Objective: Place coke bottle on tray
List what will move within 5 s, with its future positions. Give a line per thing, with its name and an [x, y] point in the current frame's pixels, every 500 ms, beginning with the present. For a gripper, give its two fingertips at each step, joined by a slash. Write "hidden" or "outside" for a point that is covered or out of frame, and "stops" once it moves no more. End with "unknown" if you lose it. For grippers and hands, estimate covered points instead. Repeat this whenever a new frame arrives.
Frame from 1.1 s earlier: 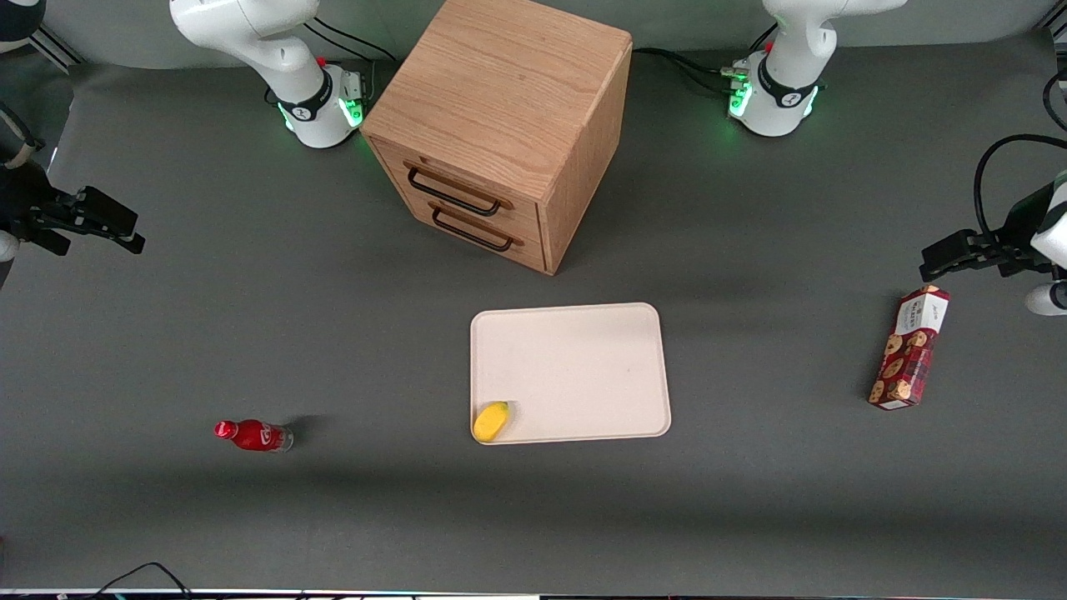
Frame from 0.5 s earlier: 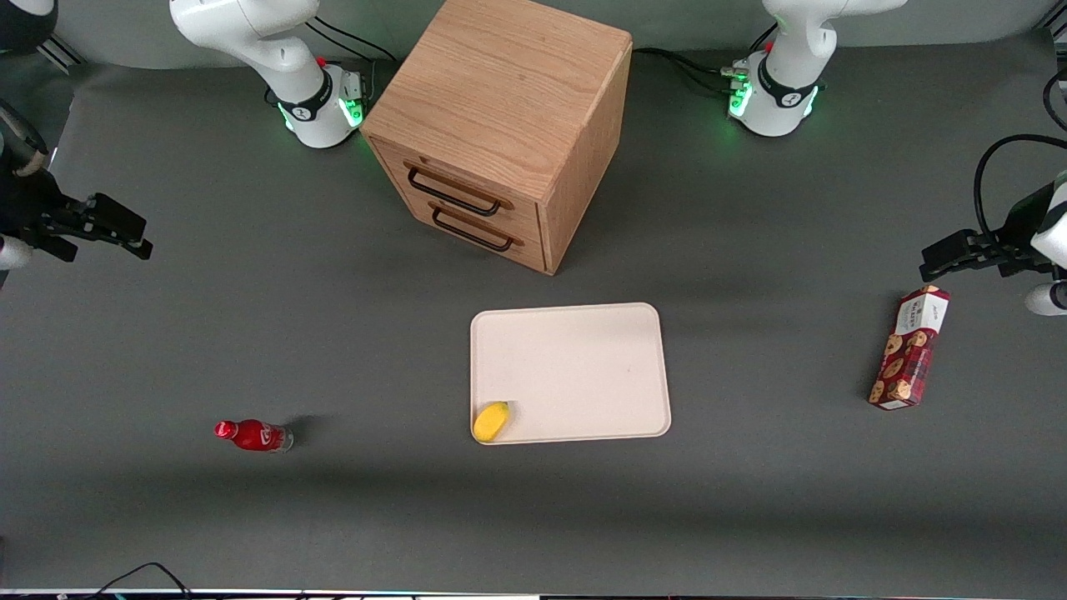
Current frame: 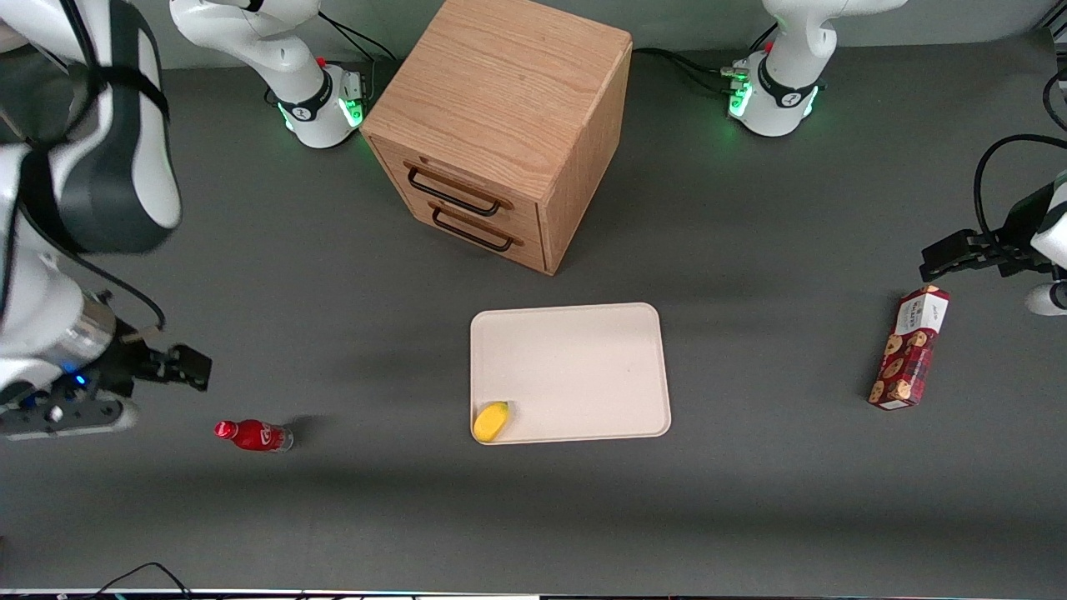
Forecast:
red coke bottle: [257, 435] [257, 435] [257, 435] [256, 436] [256, 436] [250, 433] [275, 393] [343, 338] [433, 329] [486, 352] [492, 357]
gripper: [135, 391]/[203, 386] [162, 433]/[220, 421] [206, 444]/[258, 434] [211, 442]/[261, 432] [227, 436]/[256, 431] [225, 435]/[246, 431] [187, 393]/[211, 388] [270, 328]/[296, 326] [422, 305]/[447, 308] [469, 339]/[490, 342] [479, 351]/[499, 355]

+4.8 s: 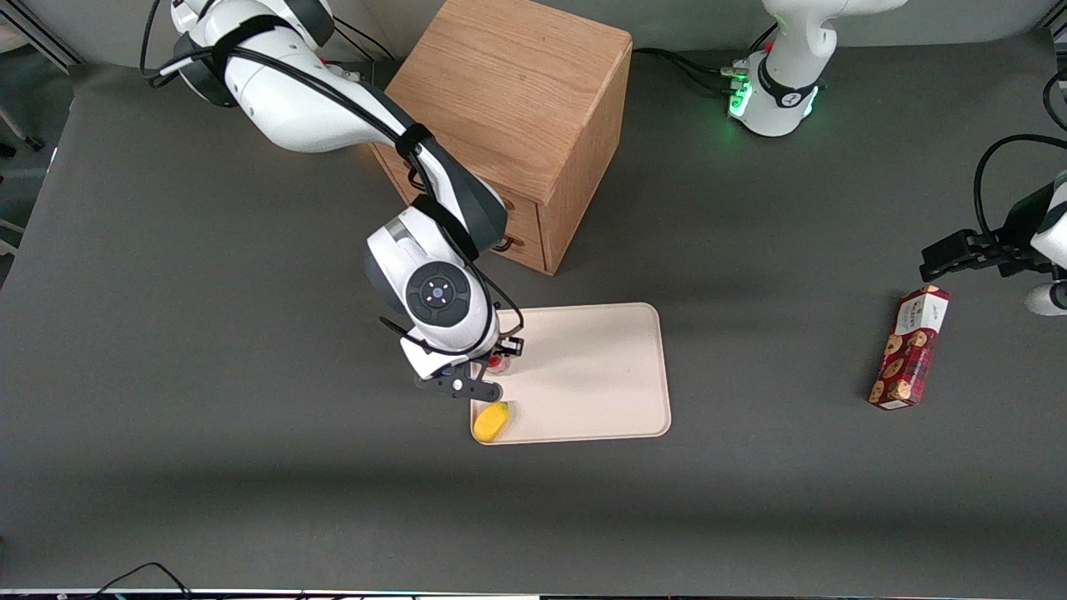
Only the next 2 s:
gripper: [478, 348]/[499, 352] [476, 352]/[501, 356] [440, 358]/[491, 370] [282, 348]/[339, 359] [149, 294]/[208, 295]

